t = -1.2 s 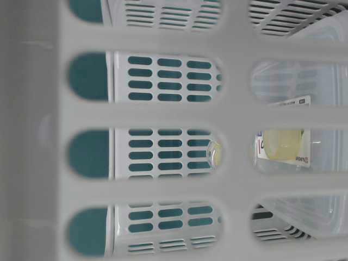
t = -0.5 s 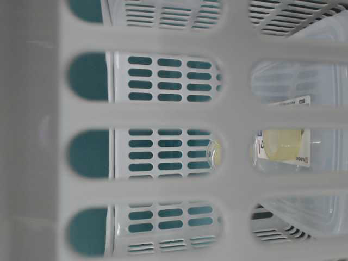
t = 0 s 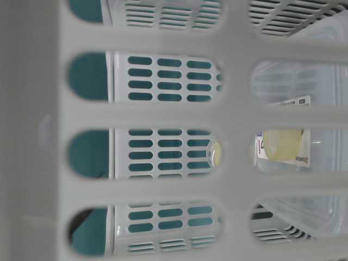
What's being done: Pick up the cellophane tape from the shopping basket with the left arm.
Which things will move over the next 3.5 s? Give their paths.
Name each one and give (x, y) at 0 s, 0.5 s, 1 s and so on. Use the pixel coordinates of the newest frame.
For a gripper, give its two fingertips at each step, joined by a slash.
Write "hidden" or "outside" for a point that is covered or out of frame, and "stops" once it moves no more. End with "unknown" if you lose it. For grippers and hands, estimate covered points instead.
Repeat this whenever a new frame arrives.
yellowish cellophane tape roll: (282, 138) (282, 138) (283, 138) (282, 138) (272, 133) (239, 123) (135, 114) hidden
black and white robot gripper: (110, 183)/(105, 175) (211, 138)/(202, 132) (277, 137)/(260, 130) (298, 137)/(286, 129) (299, 130)/(291, 122) (265, 118)/(259, 110) (158, 109)/(156, 100) outside

